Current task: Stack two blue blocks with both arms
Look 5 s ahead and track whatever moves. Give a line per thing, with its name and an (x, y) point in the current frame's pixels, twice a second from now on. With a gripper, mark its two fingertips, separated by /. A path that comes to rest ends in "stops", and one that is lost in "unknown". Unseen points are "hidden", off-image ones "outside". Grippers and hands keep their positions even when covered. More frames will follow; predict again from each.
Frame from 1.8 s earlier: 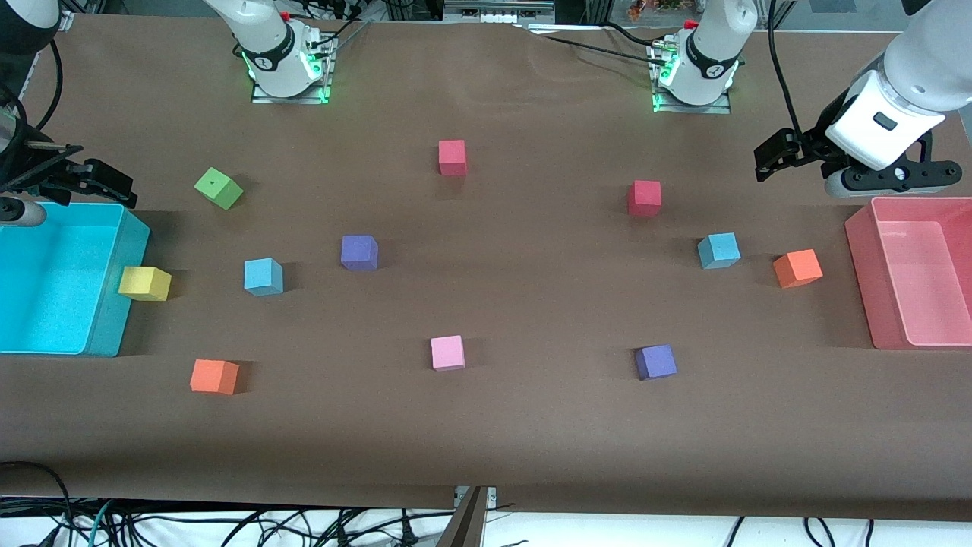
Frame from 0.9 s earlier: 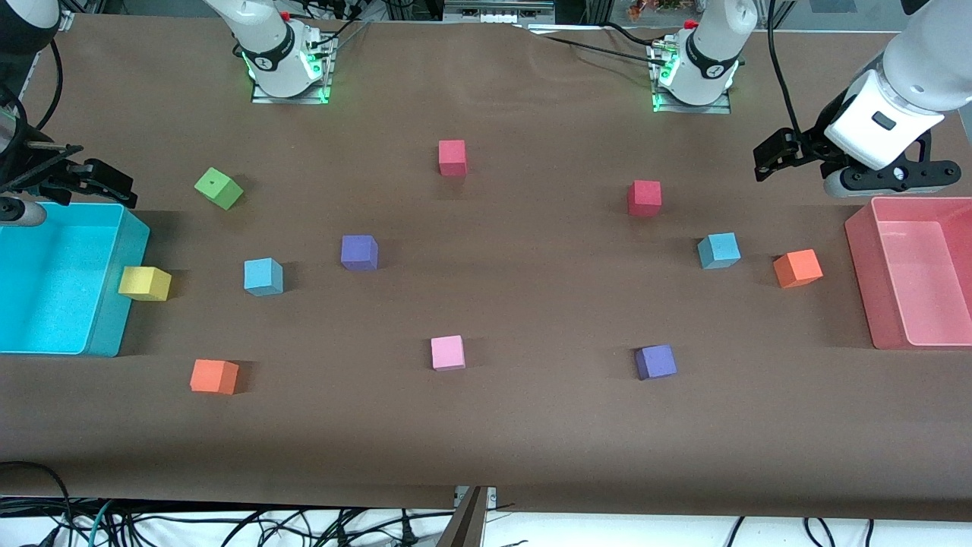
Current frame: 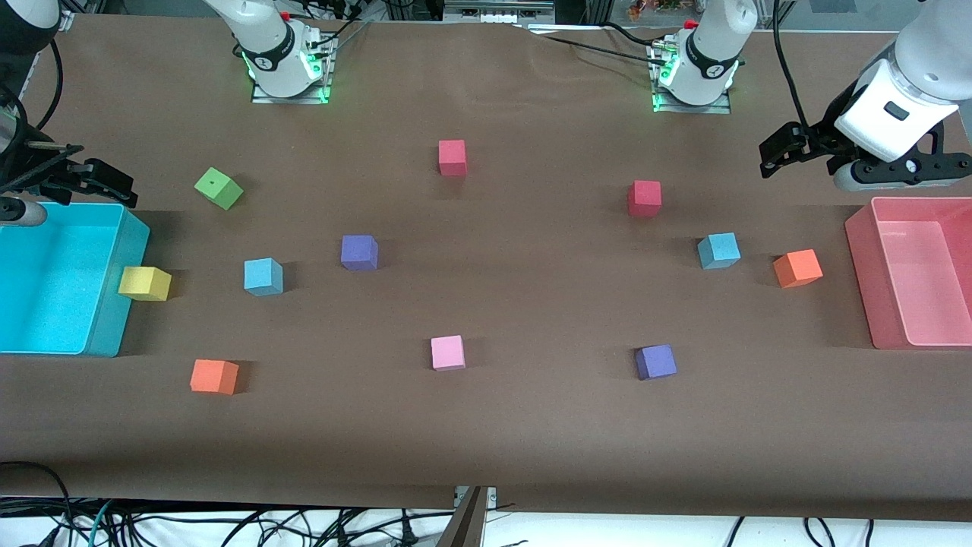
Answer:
robot's left gripper: (765, 171)/(826, 168) (765, 171)/(826, 168) (765, 171)/(826, 168) (765, 171)/(826, 168) (770, 172)/(831, 169) (784, 178)/(844, 175) (793, 190)/(853, 187) (793, 191)/(853, 188) (792, 191)/(852, 188) (785, 190)/(845, 189) (783, 192)/(842, 191)
robot's right gripper: (73, 200)/(132, 202) (73, 200)/(133, 202) (74, 200)/(133, 202) (74, 200)/(133, 202) (76, 199)/(135, 202) (123, 216)/(177, 216) (184, 263)/(232, 261) (222, 282)/(264, 279) (237, 281)/(278, 278) (240, 281)/(279, 279) (250, 280)/(277, 279)

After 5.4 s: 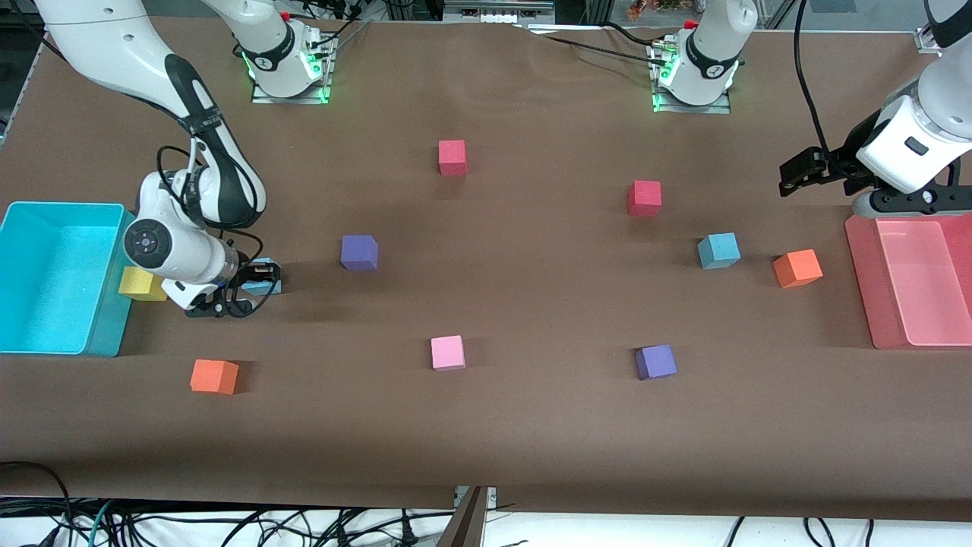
light blue block: (263, 277) hidden hidden hidden hidden hidden hidden hidden hidden (501, 239) (501, 239)
robot's left gripper: (783, 190)/(843, 188) (780, 190)/(839, 188) (766, 210)/(822, 209) (755, 216)/(808, 214) (734, 242)/(780, 238) (719, 239)/(761, 237) (712, 245)/(751, 244) (705, 251)/(742, 250) (710, 252)/(732, 252) (705, 236)/(732, 237) (617, 212)/(643, 214)
robot's right gripper: (249, 280)/(273, 278) (268, 271)/(294, 271) (375, 251)/(401, 252) (465, 238)/(489, 240) (482, 243)/(504, 244) (487, 240)/(513, 241) (487, 242)/(526, 243) (472, 236)/(514, 234) (462, 257)/(499, 233) (475, 281)/(506, 252) (461, 266)/(479, 228)

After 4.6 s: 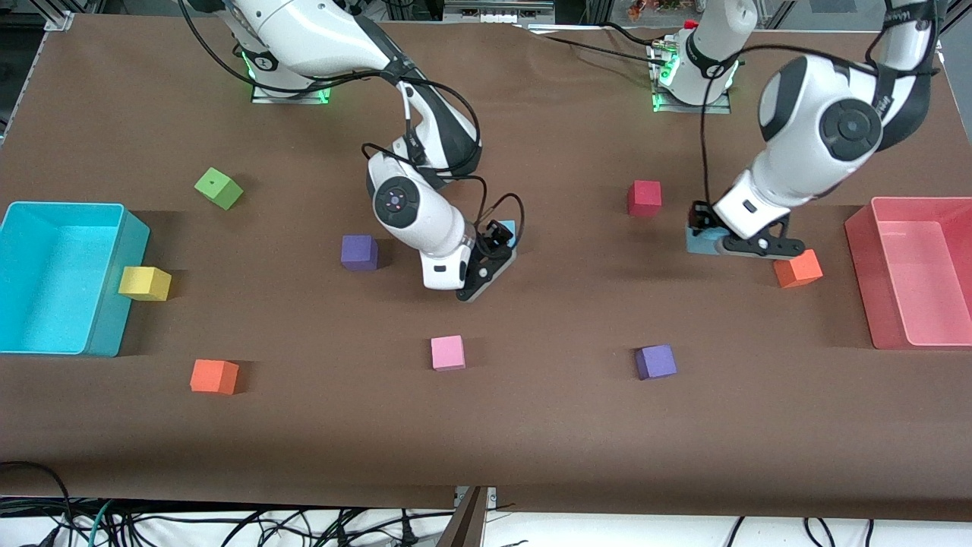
light blue block: (703, 237) hidden hidden hidden hidden hidden hidden hidden (503, 228) stops
robot's left gripper: (695, 231)/(723, 234) (605, 210)/(631, 211) (530, 196)/(555, 195) (492, 212)/(515, 209) (486, 225)/(509, 222) (489, 229)/(511, 226) (490, 230)/(512, 227) (486, 230)/(516, 226) (492, 229)/(534, 223) (614, 221)/(665, 215) (766, 186)/(824, 187)
robot's right gripper: (474, 280)/(504, 251) (462, 264)/(476, 225) (461, 261)/(467, 220) (461, 258)/(466, 219) (457, 260)/(461, 220) stops

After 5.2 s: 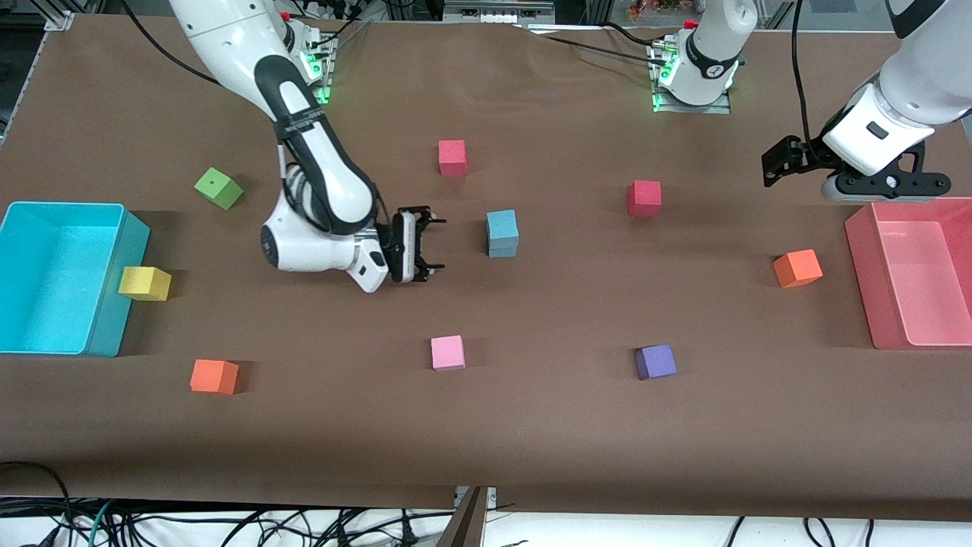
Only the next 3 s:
robot's left gripper: (768, 181)/(826, 182) (768, 177)/(827, 178) (786, 187)/(846, 185) (791, 193)/(851, 191) (805, 196)/(865, 192) (794, 200)/(852, 197) (794, 202)/(852, 199)
robot's right gripper: (442, 264)/(443, 223) (349, 247)/(345, 202) (260, 238)/(273, 193) (157, 216)/(204, 190) (82, 196)/(141, 199) (65, 185)/(124, 191) (62, 178)/(121, 184)

